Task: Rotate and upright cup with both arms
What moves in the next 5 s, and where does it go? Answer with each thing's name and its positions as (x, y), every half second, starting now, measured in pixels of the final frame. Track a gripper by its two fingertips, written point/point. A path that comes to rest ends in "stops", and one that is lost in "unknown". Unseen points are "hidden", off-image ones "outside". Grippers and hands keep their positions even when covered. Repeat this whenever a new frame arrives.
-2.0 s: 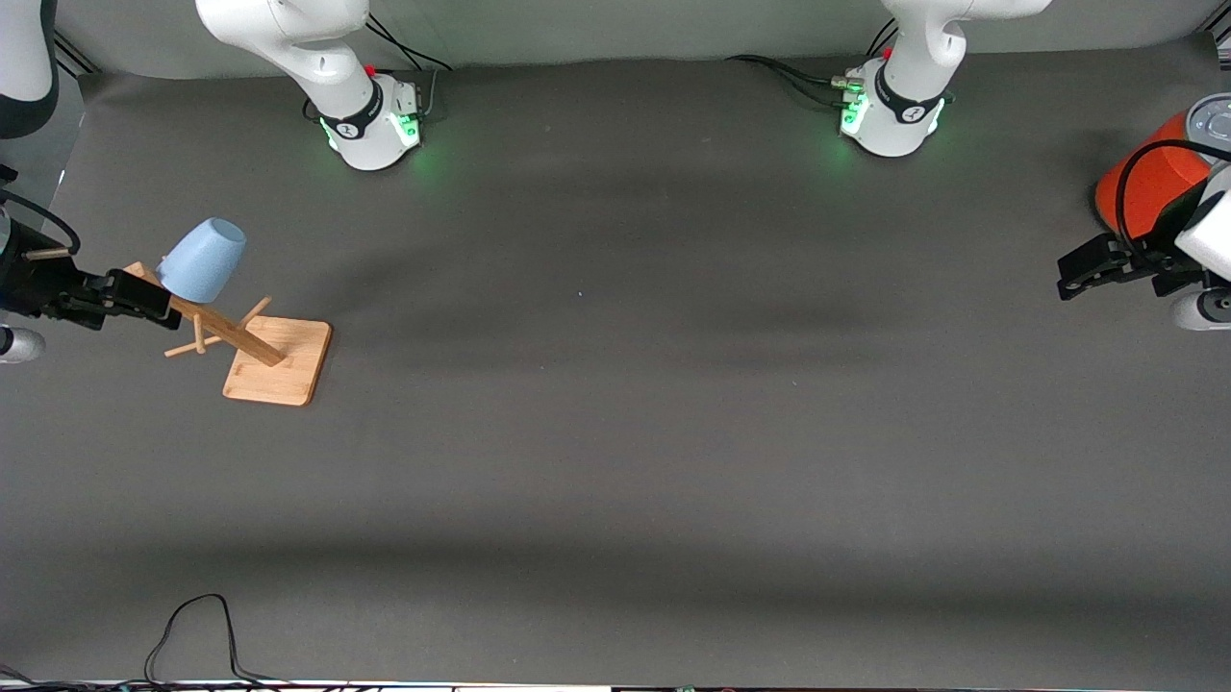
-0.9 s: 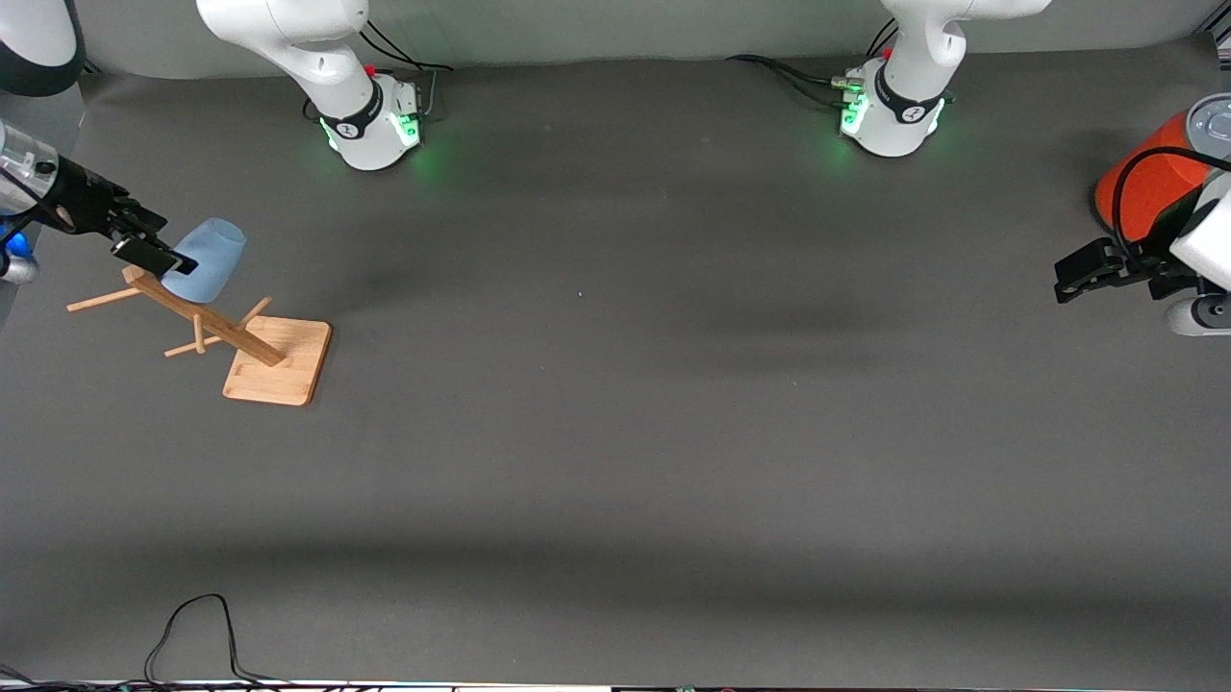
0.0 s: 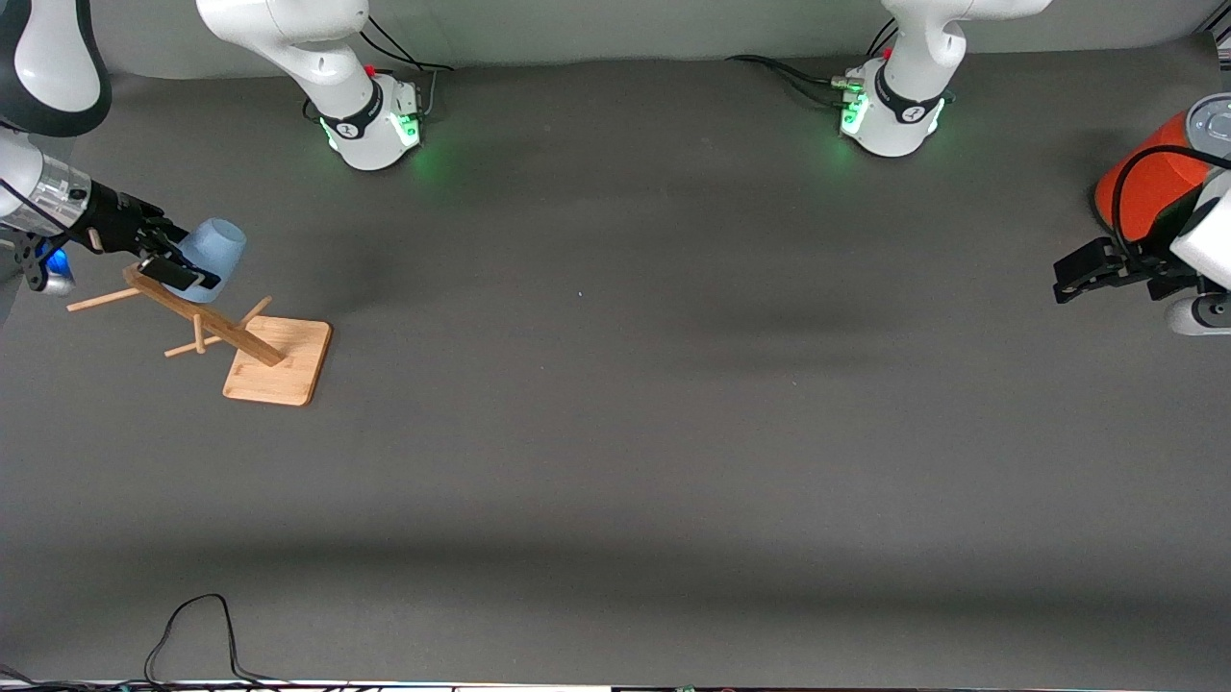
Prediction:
light blue cup: (202, 259) (202, 259) (200, 253) (226, 244) (336, 259) (490, 308) (603, 319) (639, 311) (647, 322) stops
robot's left gripper: (1061, 295)/(1149, 293) (1061, 295)/(1149, 293) (1055, 295)/(1143, 293) (1053, 297)/(1140, 295) (1050, 297)/(1137, 296) (1042, 297)/(1129, 296) (1019, 289)/(1105, 290) (1018, 286)/(1103, 288) (1010, 288)/(1092, 289) (1013, 296)/(1095, 298) (942, 294)/(1022, 297)
robot's right gripper: (196, 245)/(216, 283) (204, 251)/(222, 283) (203, 244)/(220, 275) (220, 233)/(236, 267) (332, 243)/(347, 281) (488, 301)/(505, 342) (597, 303)/(608, 344) (633, 294)/(639, 330) (639, 298)/(650, 340) (633, 286)/(651, 331) (552, 311)/(581, 360)

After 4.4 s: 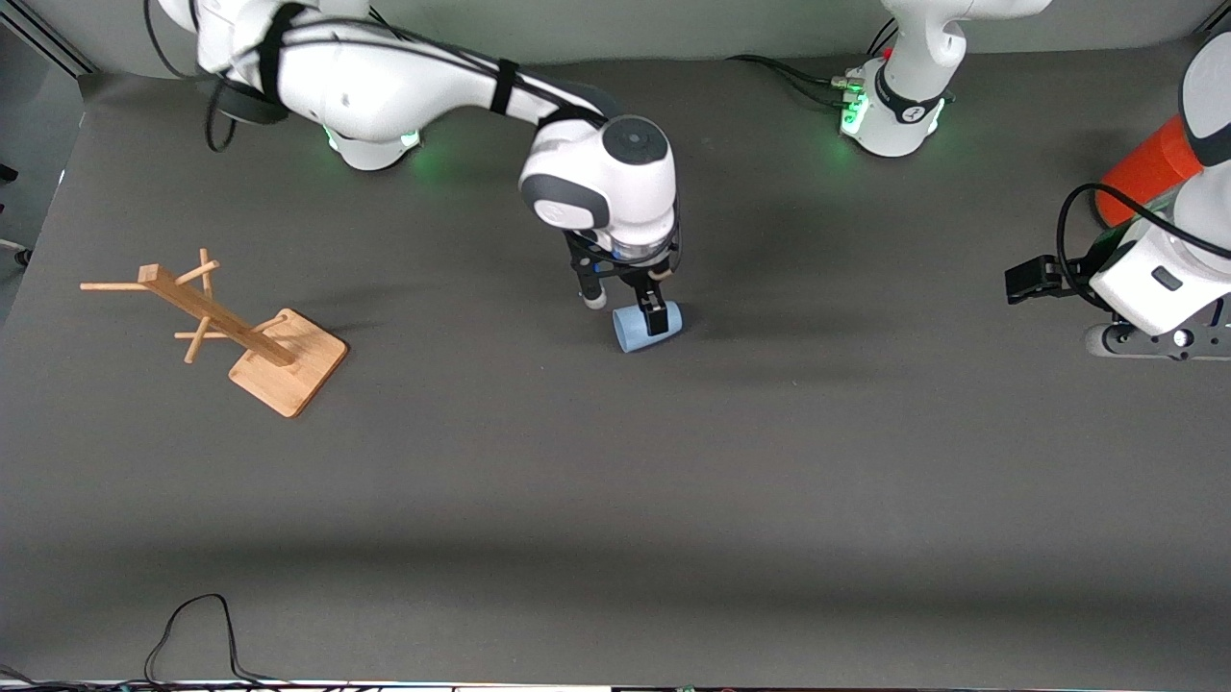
light blue cup: (648, 327) (648, 327) (648, 327) (648, 327) (648, 327) (650, 329) (652, 330) (651, 336) (650, 343) (654, 349) (659, 359)
robot's left gripper: (1013, 296)/(1095, 297) (971, 295)/(1051, 297) (777, 303)/(848, 305) (640, 302)/(701, 299) (607, 323)/(654, 327) (618, 334)/(656, 346) (625, 339)/(656, 350) (647, 335)/(652, 337) (649, 345)/(653, 345) (682, 356)/(687, 356) (672, 361)/(676, 361)
robot's right gripper: (637, 287)/(653, 331) (571, 305)/(599, 354) (408, 338)/(447, 384) (238, 332)/(295, 360) (154, 335)/(221, 344) (153, 335)/(223, 332) (144, 308)/(211, 305) (142, 294)/(209, 289) stops

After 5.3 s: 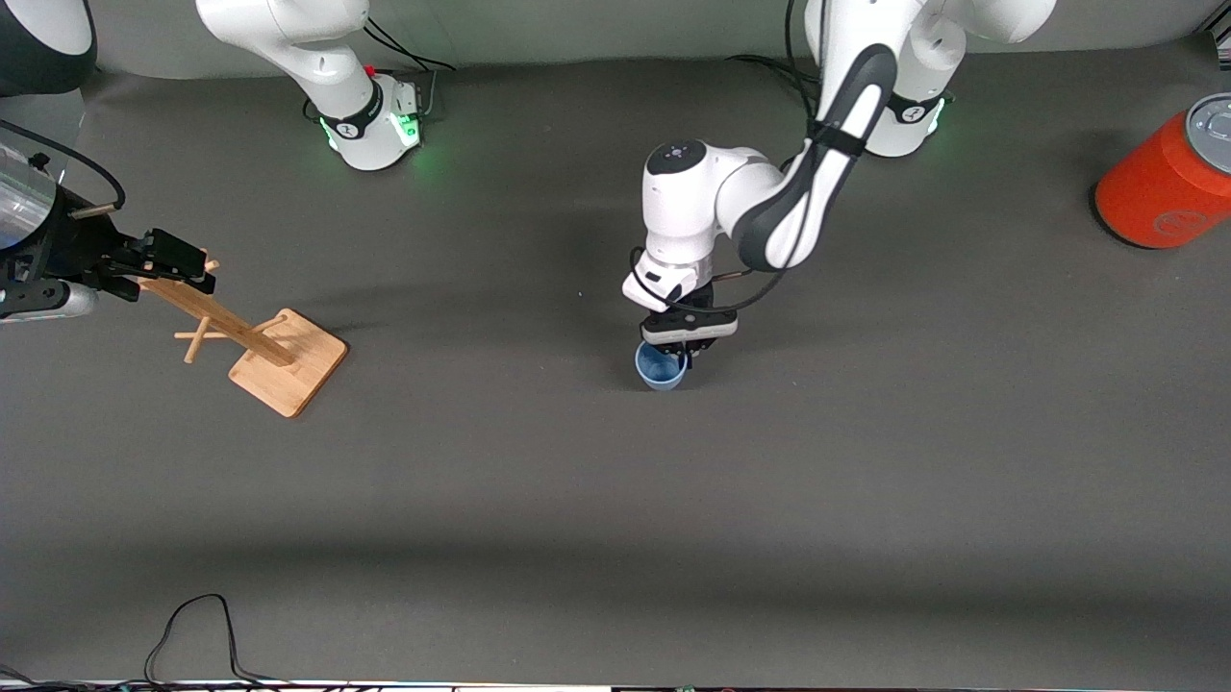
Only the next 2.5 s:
robot's left gripper: (680, 365)/(685, 364) (668, 368)/(693, 364) (666, 355)/(727, 343) (858, 366)/(936, 356) (1010, 320)/(1094, 309) (1074, 306)/(1157, 293)

